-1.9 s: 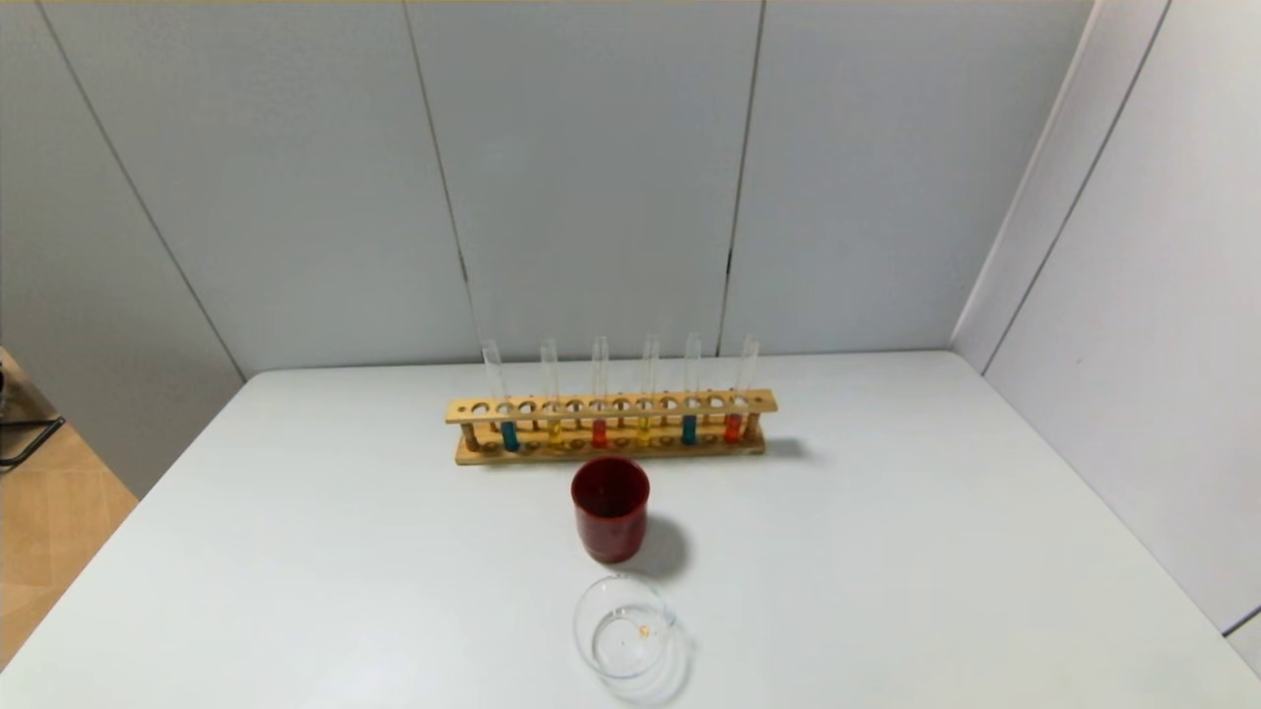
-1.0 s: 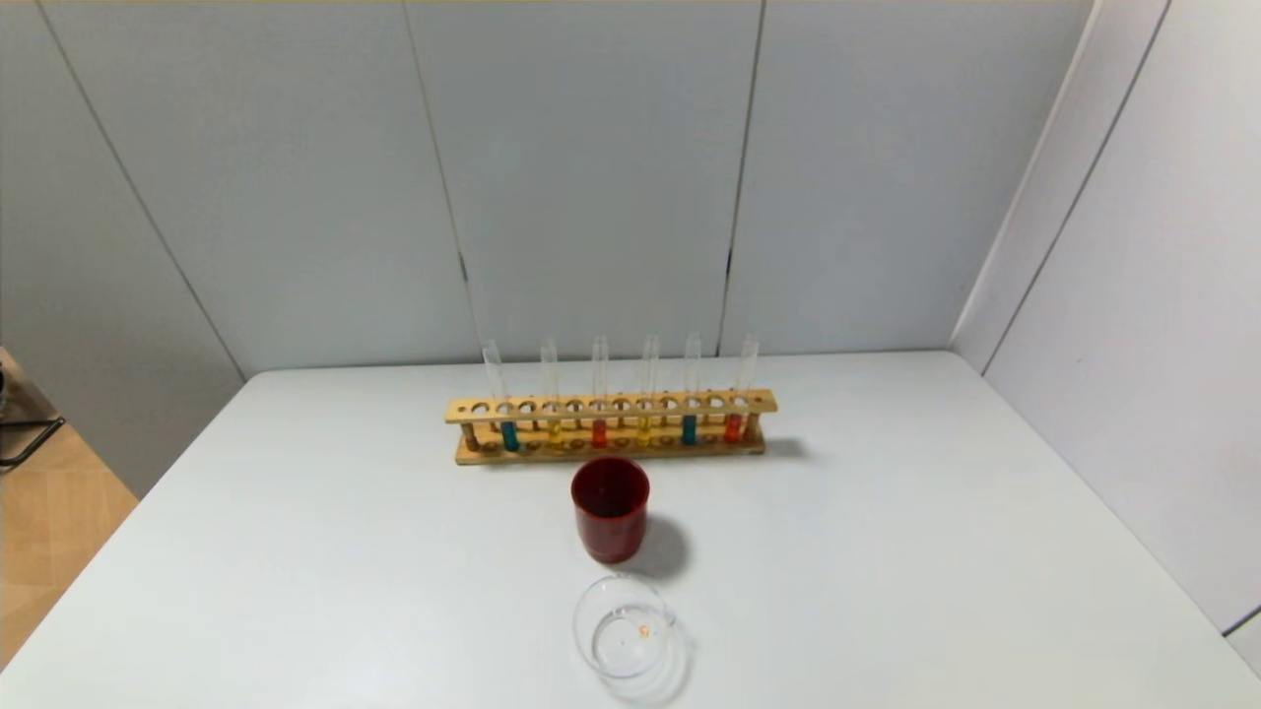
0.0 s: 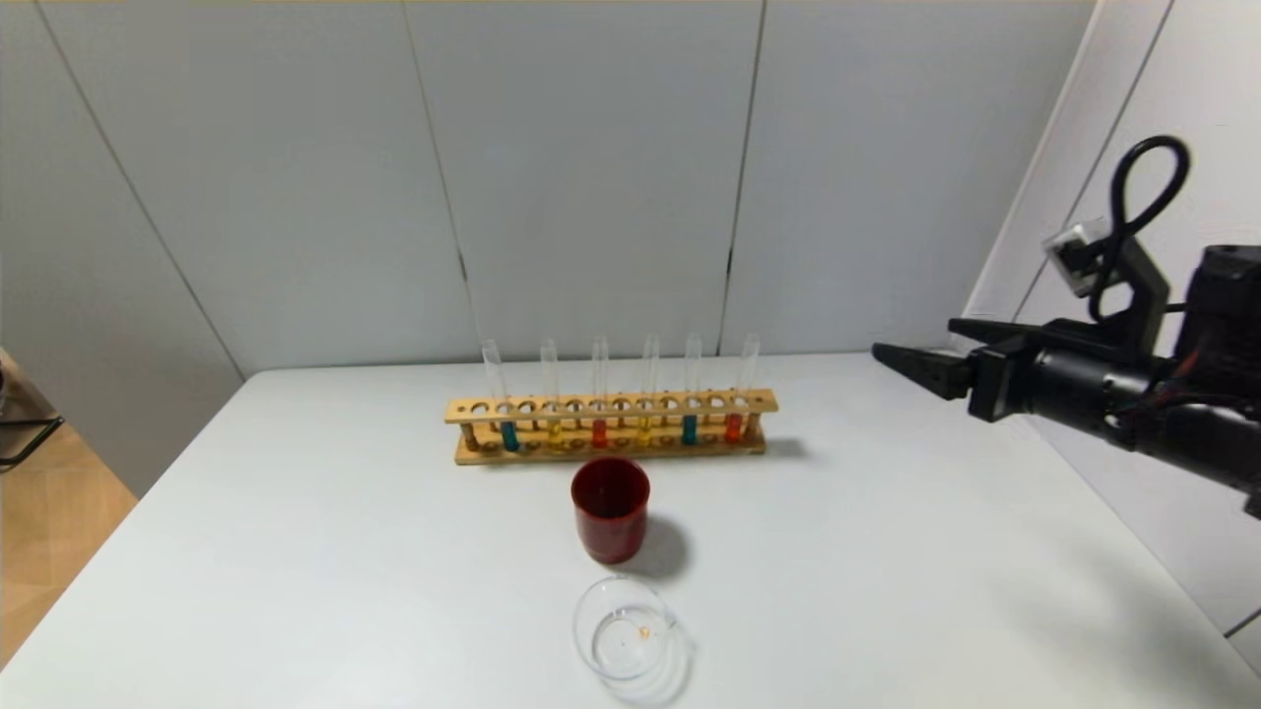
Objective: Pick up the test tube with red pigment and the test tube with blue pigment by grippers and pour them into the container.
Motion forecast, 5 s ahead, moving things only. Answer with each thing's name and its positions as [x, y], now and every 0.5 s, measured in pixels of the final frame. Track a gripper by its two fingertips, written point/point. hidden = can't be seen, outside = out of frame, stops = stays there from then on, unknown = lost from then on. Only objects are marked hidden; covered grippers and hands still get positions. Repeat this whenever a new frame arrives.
test tube with red pigment: [741, 390] [741, 390] [741, 390] [741, 390] [741, 390] [742, 384] [746, 355] [783, 266] [811, 290] [822, 431] [775, 525]
robot's right gripper: [889, 336]/[965, 317] [781, 403]/[844, 376] [735, 382]/[794, 357] [722, 377]/[778, 354] [718, 378]/[765, 358] [723, 365]/[733, 361] [727, 346]/[737, 342] [764, 224]/[776, 221] [828, 211]/[841, 207] [814, 408]/[824, 395] [741, 513]/[749, 493]

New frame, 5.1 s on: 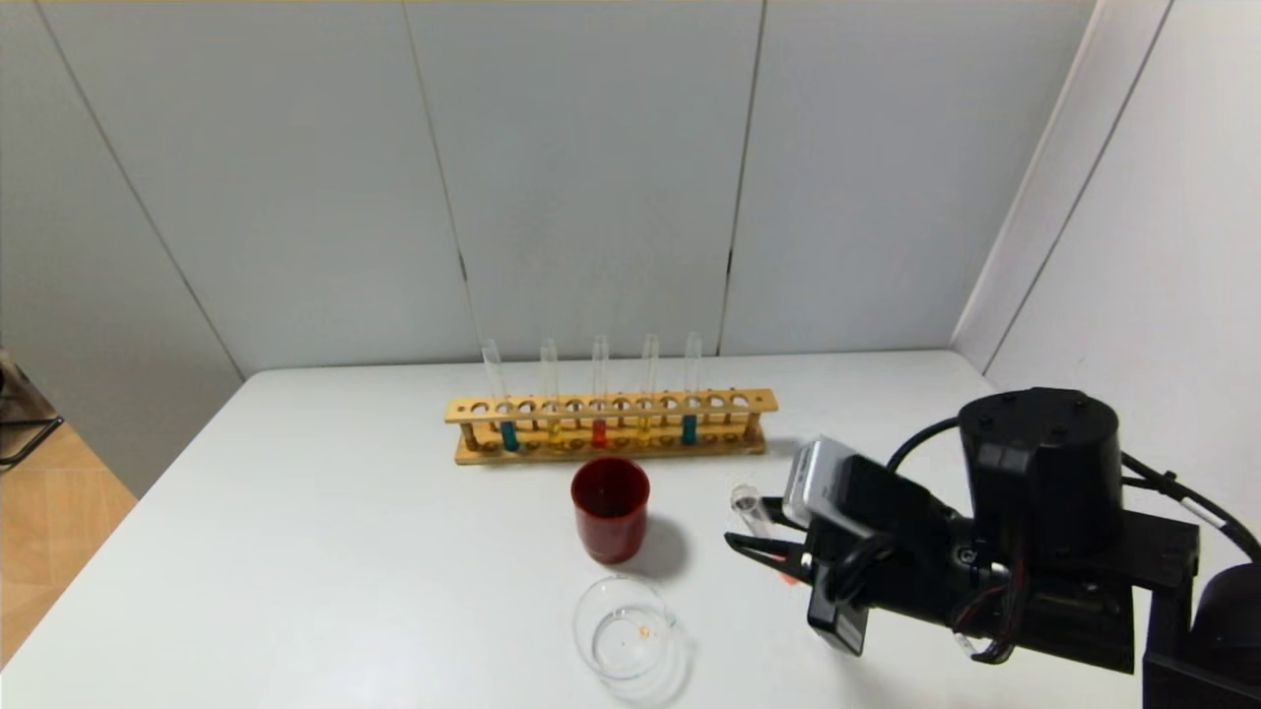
test tube with red pigment: [766, 536] [742, 562] hidden [694, 547] [690, 554] [686, 554] [685, 556] [684, 559] [683, 560] [678, 550] hidden
robot's right gripper: [736, 522]/[743, 501] [720, 545]/[724, 526] [697, 565]/[697, 545] [695, 543]/[693, 524] [693, 554]/[689, 535] [694, 549]/[688, 531] [701, 548]/[693, 530] [706, 550]/[697, 533] [705, 543]/[696, 526] [705, 543]/[696, 526] [693, 532]/[683, 515]

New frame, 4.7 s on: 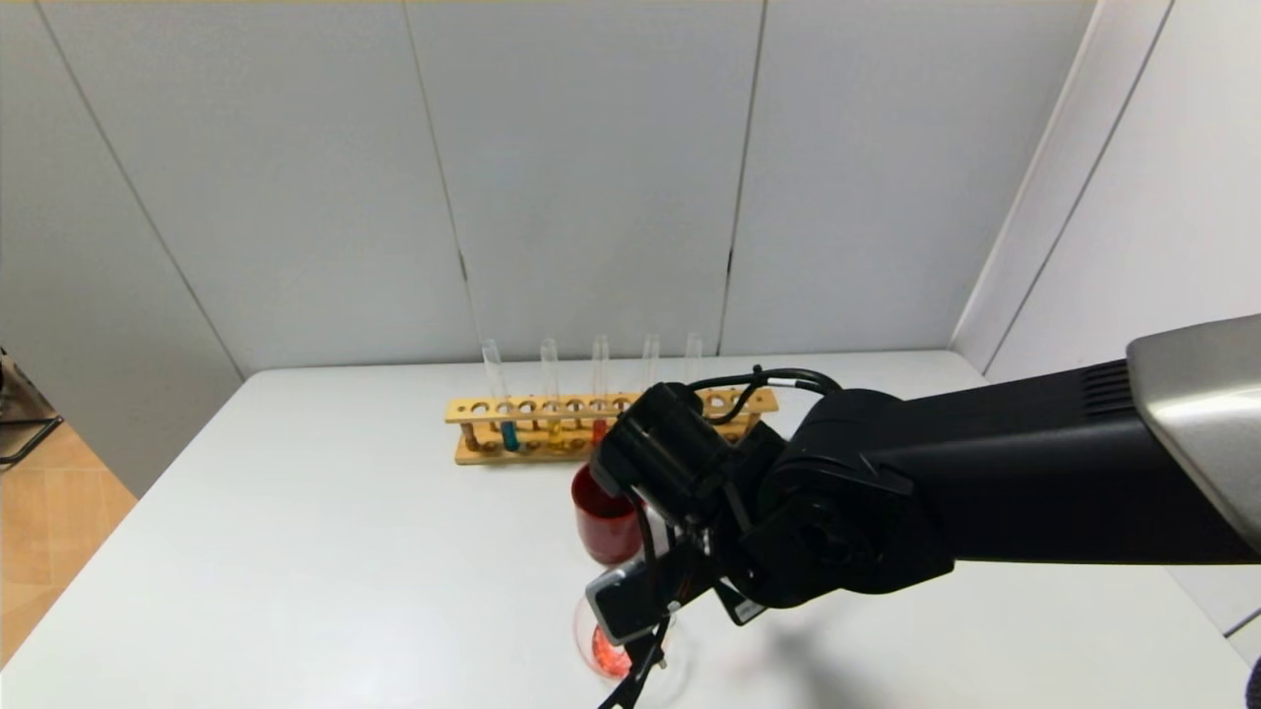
test tube with red pigment: [674, 542] hidden hidden hidden hidden hidden hidden hidden hidden hidden [591, 456]
robot's right gripper: [702, 531]/[693, 514] [696, 529]/[686, 512] [680, 524]/[669, 508] [683, 527]/[670, 510] [675, 528]/[663, 512] [688, 518]/[675, 502] [669, 512]/[657, 497] [660, 520]/[647, 505] [660, 523]/[647, 508] [621, 550]/[617, 528] [537, 440]/[551, 424]

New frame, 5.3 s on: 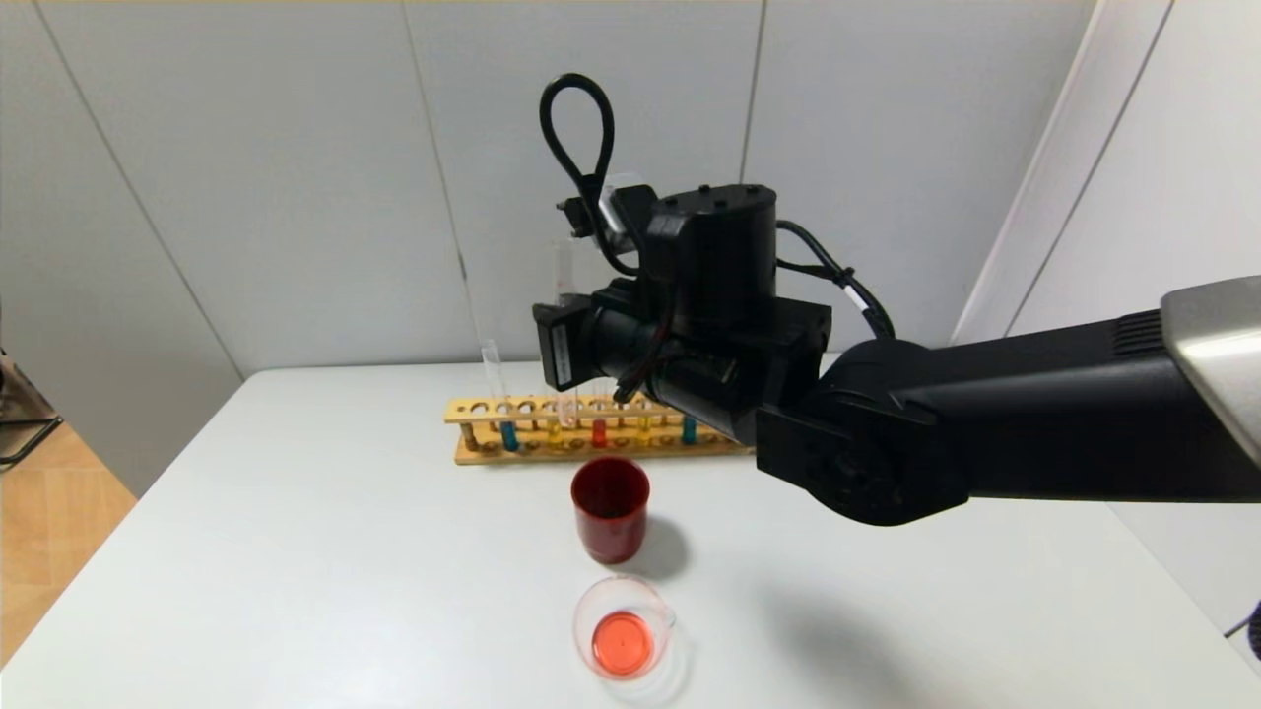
test tube with red pigment: [567, 335] [599, 366] [623, 396] [612, 427] [602, 453] [594, 471] stops
robot's right gripper: [538, 303]/[556, 298] [575, 333]/[591, 329] [600, 363]/[615, 359] [593, 395]/[608, 391] [571, 434]/[584, 427] [562, 446]/[586, 433] [535, 450]/[609, 411] [576, 378]/[661, 347] [662, 377]/[746, 359] [687, 400]/[767, 385] [681, 381]/[756, 370]

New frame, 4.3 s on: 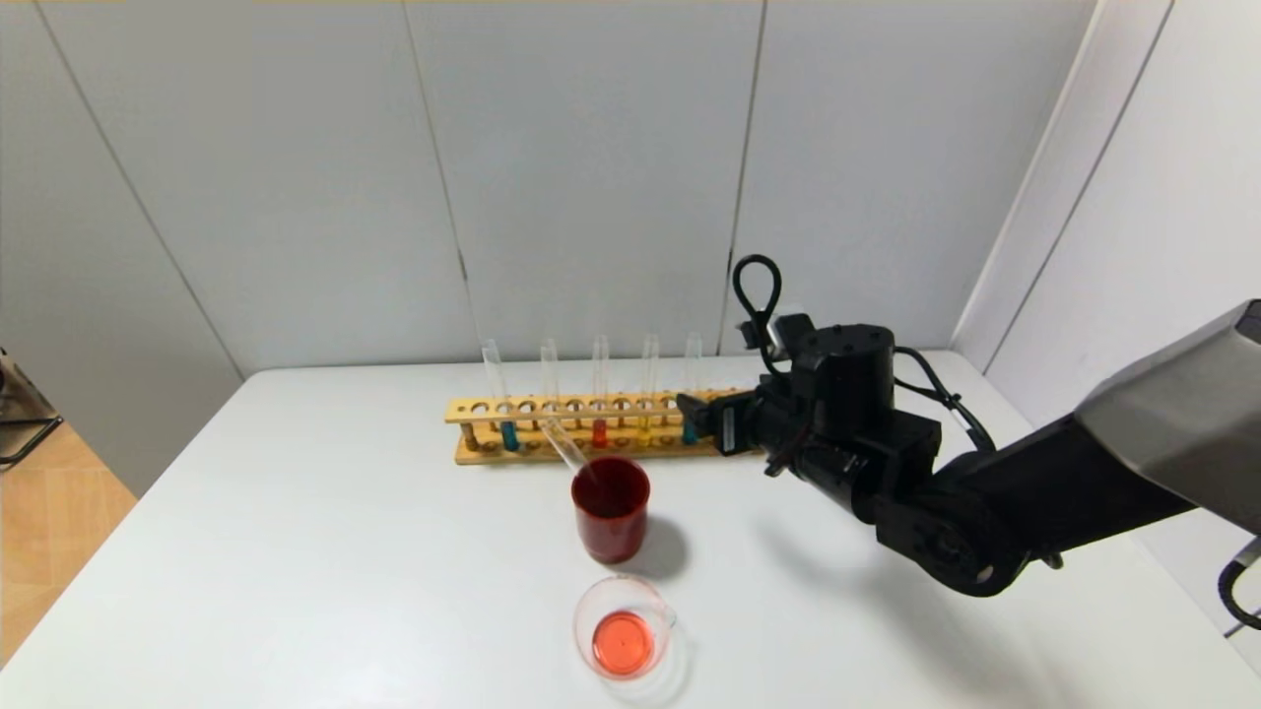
test tube with blue pigment: [692, 390] [692, 390] [692, 390] [692, 390] [692, 390] [694, 382] [697, 335] [706, 266] [717, 416] [716, 504] [702, 519]
robot's right gripper: [685, 387]/[767, 373] [680, 396]/[757, 383] [680, 372]/[752, 361] [669, 361]/[737, 349] [682, 364]/[703, 360] [684, 363]/[696, 361] [680, 313]/[693, 311] [698, 214]/[712, 212] [707, 361]/[721, 351] [690, 508]/[698, 489] [697, 552]/[698, 532]

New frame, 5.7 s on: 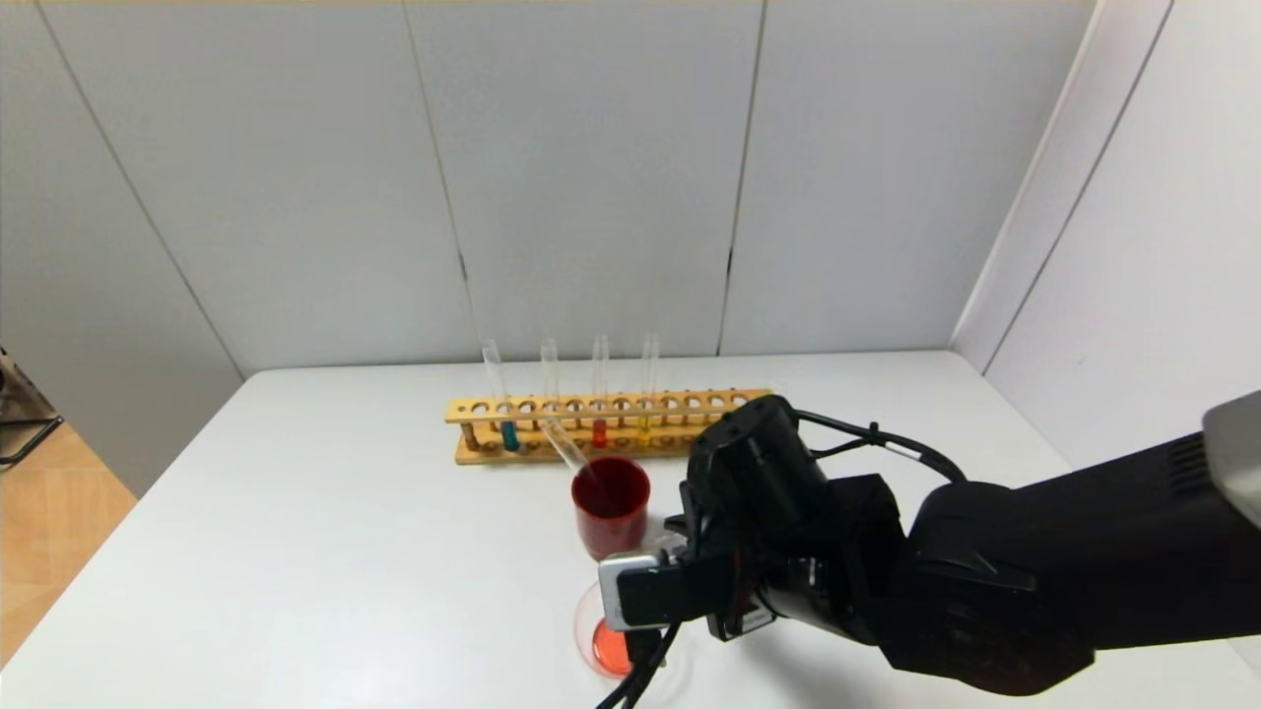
test tube with blue pigment: [682, 542] [676, 561] [668, 581] [665, 580] hidden hidden hidden hidden hidden hidden hidden
robot's right gripper: [675, 538]/[672, 520] [693, 543]/[688, 526] [690, 568]/[682, 551] [700, 568]/[691, 550] [693, 566]/[683, 549] [692, 558]/[682, 541] [689, 549]/[679, 533] [687, 536]/[677, 520] [688, 537]/[678, 521] [687, 528]/[676, 513] [677, 532]/[666, 517]

